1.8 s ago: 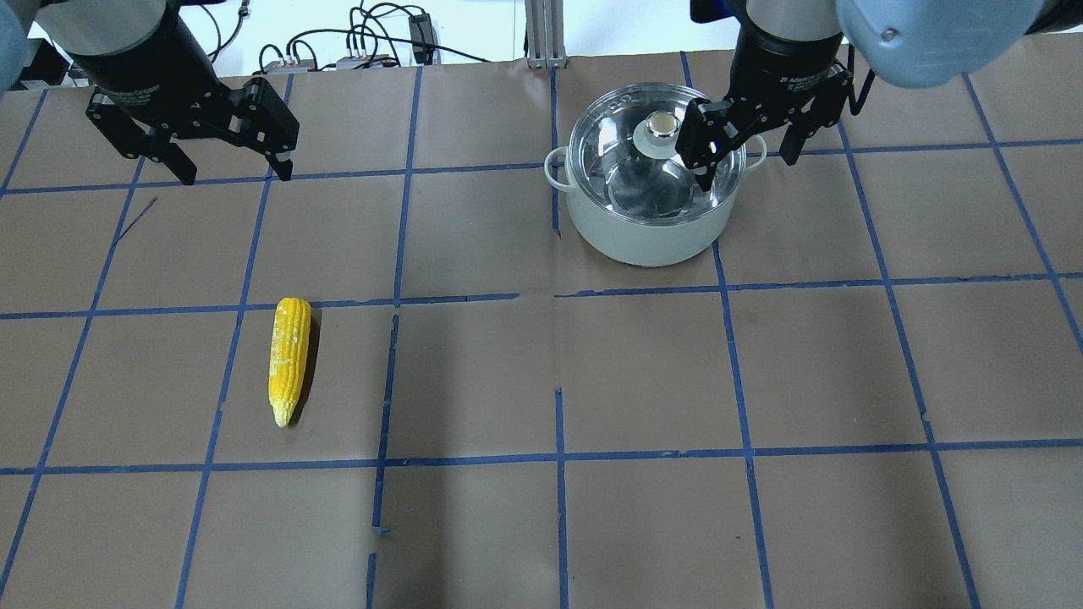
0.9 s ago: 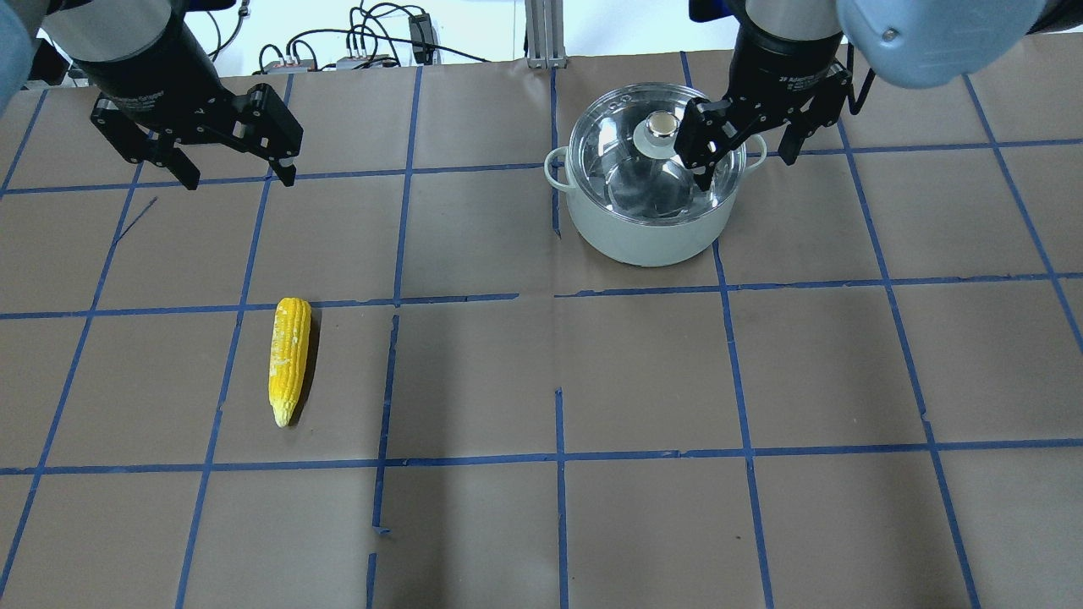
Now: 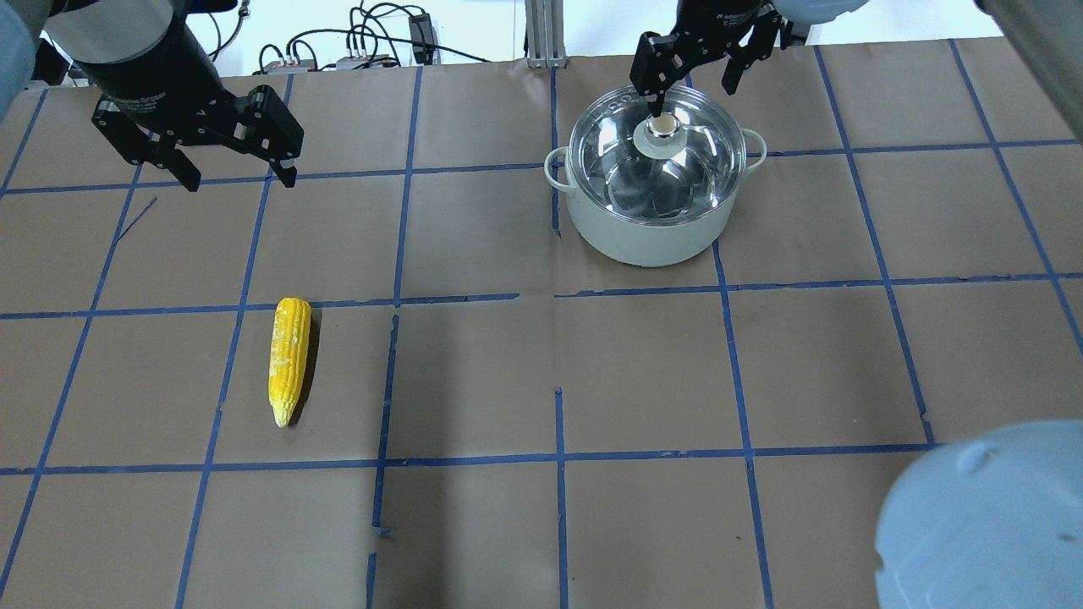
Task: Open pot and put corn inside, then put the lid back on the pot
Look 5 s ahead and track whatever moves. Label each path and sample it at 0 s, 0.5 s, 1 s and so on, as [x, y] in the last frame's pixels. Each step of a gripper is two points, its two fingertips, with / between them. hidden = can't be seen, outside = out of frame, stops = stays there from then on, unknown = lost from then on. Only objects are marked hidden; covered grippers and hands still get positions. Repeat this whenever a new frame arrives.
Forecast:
glass pot lid: [657, 152] [657, 152] [657, 152] [656, 152] [664, 144] [700, 127] [720, 134] [723, 152] stops
robot's left gripper: [200, 183]/[289, 180] [202, 185]/[291, 182] [202, 185]/[291, 181] [202, 185]/[291, 181] [203, 184]/[291, 181] [203, 185]/[291, 181] [221, 197]/[307, 194] [253, 226]/[332, 225] [250, 284]/[314, 286] [261, 324]/[318, 327] [275, 328]/[320, 332]
robot's right gripper: [655, 113]/[723, 93] [644, 106]/[705, 89] [638, 135]/[685, 122] [634, 141]/[676, 129] [648, 138]/[681, 129] [692, 99]/[734, 88] [701, 112]/[746, 101] [704, 130]/[749, 119] stops

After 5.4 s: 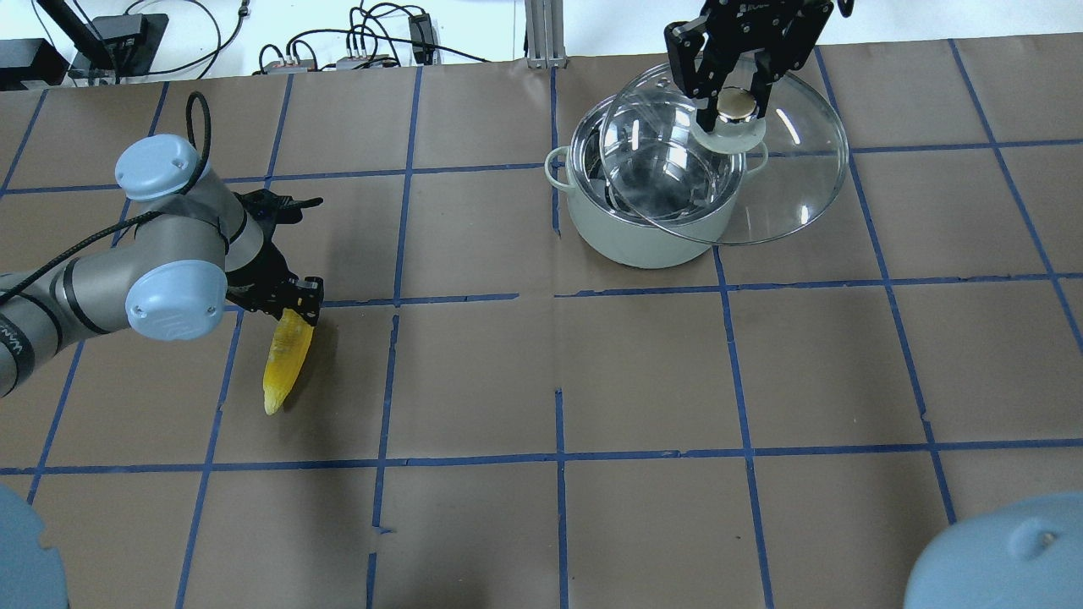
glass pot lid: [726, 152] [732, 154] [739, 189] [744, 212] [742, 212] [746, 215] [743, 189] [705, 153] [668, 143] [652, 141] [654, 143]
yellow corn cob: [288, 355] [343, 269] [459, 184] [563, 135] [619, 136] [651, 163] [668, 173] stops
robot's left gripper: [288, 317]/[313, 318] [332, 233]/[359, 233] [453, 144]/[471, 141] [557, 88]/[575, 83] [611, 98]/[633, 92] [579, 94]/[641, 82] [464, 70]/[530, 62] [308, 73]/[382, 66] [220, 143]/[309, 139] [223, 175]/[311, 171] [221, 184]/[310, 180]
robot's right gripper: [706, 129]/[750, 117] [712, 130]/[756, 120] [719, 170]/[763, 159] [726, 192]/[770, 182] [723, 189]/[767, 179] [725, 196]/[769, 186] [735, 172]/[776, 161] [691, 132]/[727, 122] [641, 132]/[674, 121] stops

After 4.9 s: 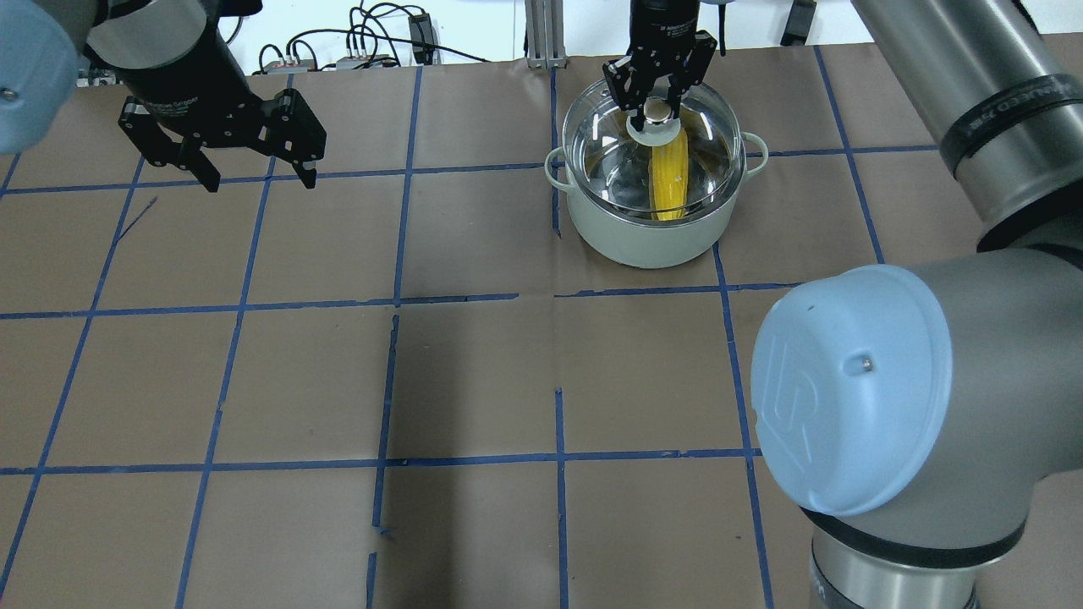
robot's right gripper: [638, 129]/[669, 119] [641, 134]/[673, 123] [645, 136]/[676, 126] [646, 139]/[677, 129] [645, 140]/[678, 130] [638, 138]/[682, 125] [644, 142]/[679, 131] [646, 144]/[678, 134] [634, 134]/[682, 120] [669, 122]/[721, 108] [733, 155]/[786, 143]

